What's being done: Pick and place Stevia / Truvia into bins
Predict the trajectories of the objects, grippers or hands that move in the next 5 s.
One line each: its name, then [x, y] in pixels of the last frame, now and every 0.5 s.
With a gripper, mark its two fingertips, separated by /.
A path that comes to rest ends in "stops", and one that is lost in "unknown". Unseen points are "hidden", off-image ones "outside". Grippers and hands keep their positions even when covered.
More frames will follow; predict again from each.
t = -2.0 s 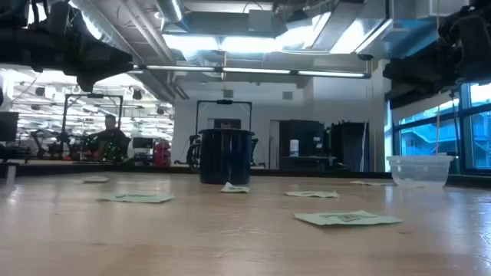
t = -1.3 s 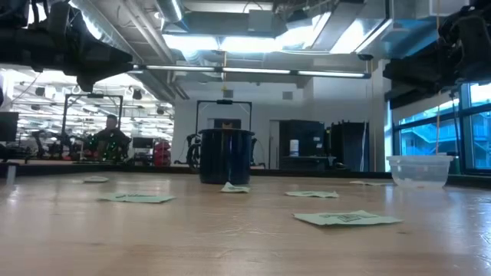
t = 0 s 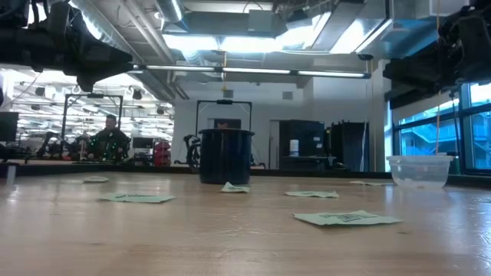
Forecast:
robot's right gripper: [384, 68]/[382, 73] [384, 68]/[382, 73] [384, 58]/[382, 64] [376, 24]/[376, 29] [352, 61]/[356, 64] [355, 117]/[359, 118] [345, 142]/[348, 142] [345, 145]/[348, 145] [342, 145]/[346, 145] [339, 144]/[346, 144] [342, 145]/[351, 145]

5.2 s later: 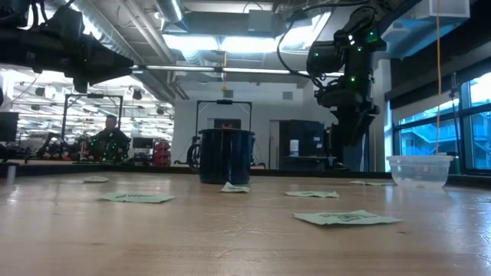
green sweetener packet: [371, 183] [371, 183] [371, 183] [371, 183] [371, 183] [371, 183] [370, 182] [365, 177] [368, 158] [388, 120] [415, 150]
robot's right gripper: [346, 145]/[352, 145] [351, 156]/[358, 156] [347, 170]/[354, 170] [350, 170]/[357, 170] [356, 187]/[363, 186] [359, 185]/[363, 184] [360, 185]/[362, 185] [359, 184]/[360, 183] [352, 160]/[352, 160] [382, 120]/[382, 120] [408, 150]/[408, 150]

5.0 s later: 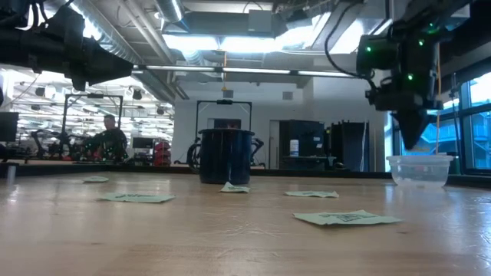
green sweetener packet: [415, 150] [414, 157] [417, 172] [418, 182] stops
robot's left gripper: [131, 72]/[133, 67] [131, 72]/[133, 67] [131, 72]/[133, 67] [131, 74]/[133, 69] [131, 78]/[132, 73] [130, 78]/[132, 72] [130, 78]/[132, 72] [130, 78]/[132, 72] [130, 78]/[132, 72] [130, 84]/[131, 78] [130, 84]/[131, 78]
robot's right gripper: [407, 148]/[408, 148] [403, 158]/[404, 157] [402, 156]/[407, 155] [368, 104]/[370, 106] [448, 98]/[439, 101] outside outside outside outside outside outside

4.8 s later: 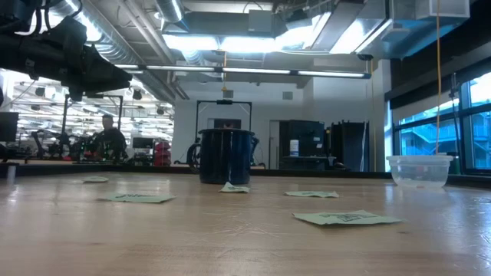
green sweetener packet: hidden hidden hidden hidden hidden hidden hidden hidden [427, 104] [426, 123] [426, 155]
robot's right gripper: outside outside outside outside outside outside outside outside [417, 87]/[417, 87] [412, 136]/[412, 136] [411, 156]/[411, 156]

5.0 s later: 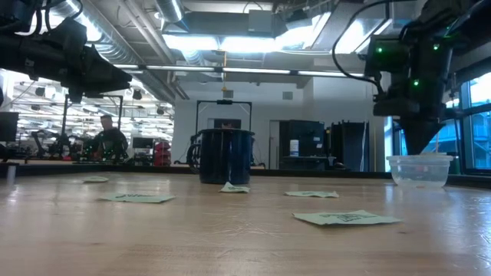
green sweetener packet: [426, 155] [425, 167] [423, 182] stops
green sweetener packet: [311, 194] [311, 194] [311, 194] [311, 194] [311, 194] [311, 194] [309, 192] [309, 189] [351, 99] [396, 106] [418, 138]
robot's right gripper: [411, 156]/[411, 156] [409, 157]/[412, 157] [373, 130]/[378, 131] [333, 84]/[330, 90] [329, 159]/[324, 160] [326, 184]/[321, 183] [330, 199]/[326, 197] [329, 196]/[329, 195] [361, 101]/[361, 101] [418, 97]/[419, 97] [427, 142]/[428, 142]

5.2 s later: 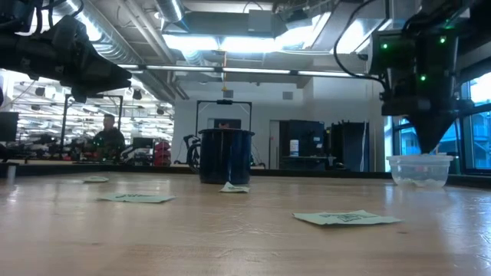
green sweetener packet: [422, 156] [421, 172] [420, 180] stops
green sweetener packet: [347, 219] [347, 219] [347, 219] [347, 219] [347, 219] [347, 219] [338, 212] [352, 161] [384, 103] [404, 107] [419, 143]
robot's right gripper: [425, 153]/[426, 152] [423, 157]/[426, 157] [394, 138]/[400, 137] [345, 69]/[339, 78] [365, 142]/[347, 145] [369, 212]/[346, 206] [364, 222]/[355, 219] [373, 206]/[372, 205] [372, 83]/[373, 83] [421, 103]/[422, 103] [428, 146]/[429, 146]

